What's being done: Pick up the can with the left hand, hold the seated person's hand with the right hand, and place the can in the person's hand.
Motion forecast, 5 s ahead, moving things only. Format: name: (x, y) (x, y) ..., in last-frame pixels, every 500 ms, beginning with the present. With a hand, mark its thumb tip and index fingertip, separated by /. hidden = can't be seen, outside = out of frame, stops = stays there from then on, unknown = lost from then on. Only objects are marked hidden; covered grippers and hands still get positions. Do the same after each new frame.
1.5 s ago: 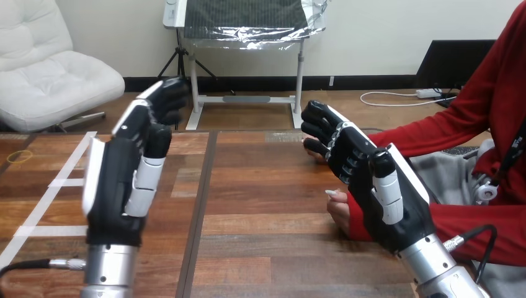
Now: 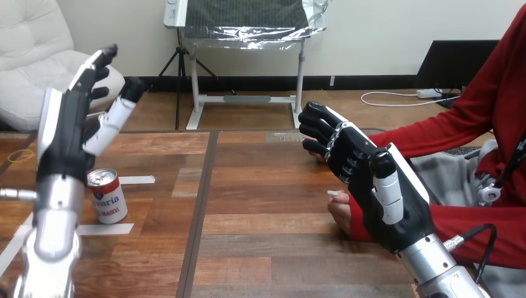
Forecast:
left robot hand: (136, 81)/(114, 47) (148, 87)/(114, 51) (159, 95)/(112, 56) (159, 106)/(108, 68) (158, 118)/(105, 81) (156, 131)/(100, 94) (154, 144)/(95, 106) (152, 157)/(89, 118) (150, 163)/(89, 123) (148, 168)/(93, 128) (150, 178)/(101, 144)

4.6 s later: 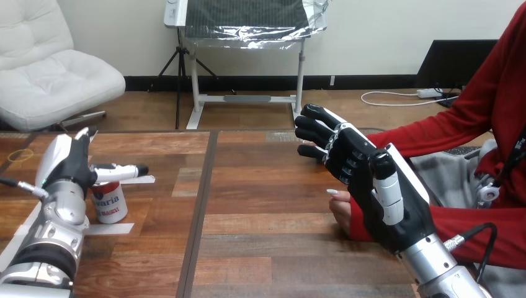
left robot hand: (148, 170)/(95, 129) (150, 181)/(104, 149) (150, 191)/(106, 158) (148, 195)/(105, 162) (143, 199)/(104, 165) (137, 204)/(103, 165) (129, 201)/(104, 165) (127, 192)/(106, 165) (127, 185)/(105, 162) stops

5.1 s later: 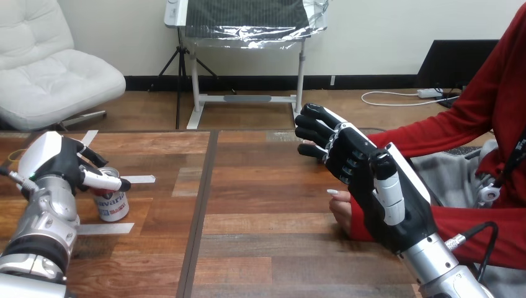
red and white Bavaria can: (109, 194) (112, 195) (114, 195) (118, 193) (131, 178) (141, 177) (146, 188) (151, 202) (157, 199) (161, 175) (159, 161)
left robot hand: (130, 186)/(108, 163) (132, 186)/(109, 163) (135, 186)/(111, 164) (138, 184)/(115, 162) (150, 171)/(128, 147) (160, 170)/(139, 145) (165, 180)/(144, 157) (169, 193)/(148, 170) (174, 189)/(153, 165) (179, 167)/(157, 141) (178, 152)/(155, 125)
right robot hand: (381, 153)/(302, 110) (373, 158)/(301, 112) (366, 162)/(301, 114) (355, 165)/(300, 120) (339, 177)/(303, 137) (332, 193)/(313, 155) (332, 198)/(324, 163) (334, 201)/(335, 164) (338, 209)/(343, 164) (343, 209)/(347, 156) (348, 203)/(349, 147)
human hand (nearer to camera) on the right: (328, 191)/(331, 204) (328, 191)/(331, 204) (328, 191)/(331, 204) (328, 191)/(332, 204) (327, 191)/(331, 204) (326, 195)/(330, 207) (325, 197)/(329, 210) (323, 205)/(326, 216) stops

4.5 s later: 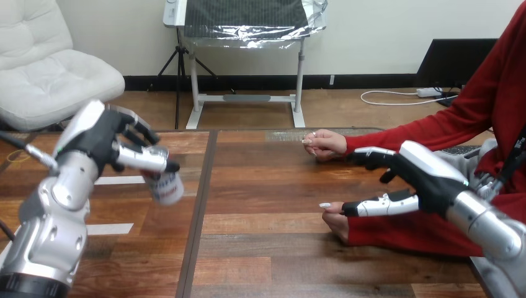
red and white Bavaria can: (161, 175) (159, 161) (155, 158) stops
left robot hand: (179, 167)/(157, 141) (178, 152)/(155, 125) (173, 148)/(151, 121) stops
right robot hand: (343, 209)/(347, 156) (348, 203)/(349, 147) (363, 207)/(364, 152) (374, 214)/(374, 161) (380, 224)/(377, 174) (383, 230)/(379, 180) (389, 237)/(381, 185) (396, 245)/(383, 190) (399, 251)/(385, 193) (399, 254)/(390, 195) (395, 252)/(390, 195)

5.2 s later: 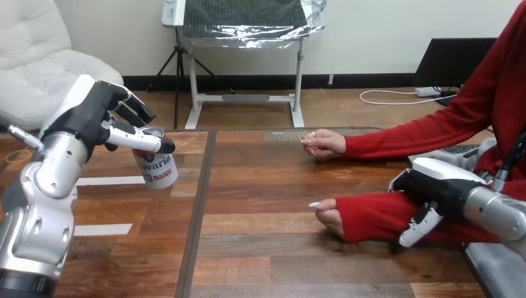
red and white Bavaria can: (155, 157) (155, 157) (155, 158) (156, 159) (156, 159) (157, 157) (158, 155) (162, 153) (172, 146) (182, 140) (209, 137)
left robot hand: (174, 147)/(153, 119) (174, 147)/(153, 119) (175, 147)/(154, 119) (176, 147)/(155, 119) (176, 148)/(155, 119) (177, 146)/(155, 118) (178, 145)/(156, 116) (181, 142)/(159, 114) (190, 136)/(168, 107) (199, 129)/(176, 101) (224, 127)/(203, 98)
right robot hand: (392, 249)/(388, 194) (385, 242)/(385, 191) (381, 233)/(385, 189) (381, 229)/(386, 185) (381, 229)/(387, 185) (377, 223)/(386, 180) (373, 216)/(384, 175) (368, 211)/(382, 171) (362, 207)/(378, 168) (356, 204)/(373, 165) (347, 199)/(365, 160)
human hand (nearer to camera) on the right: (310, 205)/(317, 215) (307, 202)/(316, 211) (307, 191)/(316, 203) (309, 183)/(317, 195) (310, 181)/(318, 193) (309, 173)/(316, 186) (307, 165)/(314, 179) (306, 158)/(312, 172) (302, 153)/(307, 168) (299, 148)/(303, 165) (295, 139)/(287, 162)

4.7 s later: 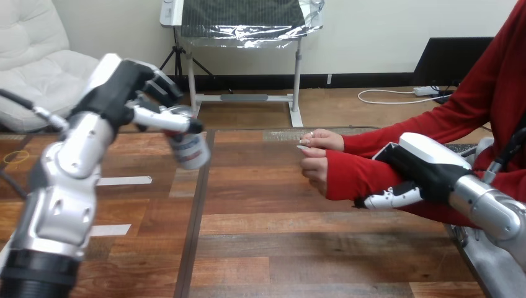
red and white Bavaria can: (187, 137) (223, 137) (260, 136) (270, 136) (273, 134) (276, 130) (279, 127) (281, 123) stops
left robot hand: (202, 127)/(180, 98) (239, 127)/(218, 98) (275, 127)/(257, 98) (287, 128)/(268, 99) (290, 124)/(271, 96) (293, 121)/(274, 93) (296, 119)/(277, 91) (295, 110)/(279, 81) (295, 102)/(281, 72) (288, 81)/(271, 59) (282, 63)/(263, 49)
right robot hand: (354, 203)/(372, 164) (342, 197)/(360, 157) (329, 192)/(348, 151) (323, 189)/(344, 148) (320, 189)/(342, 148) (319, 189)/(342, 148) (318, 189)/(341, 148) (319, 186)/(343, 146) (321, 184)/(344, 143) stops
human hand (nearer to camera) on the right: (298, 147)/(302, 163) (293, 135)/(277, 162) (288, 123)/(253, 160) (288, 130)/(256, 158) (290, 131)/(257, 154) (293, 128)/(259, 151) (296, 125)/(262, 147) (298, 121)/(265, 141) (300, 117)/(267, 136) stops

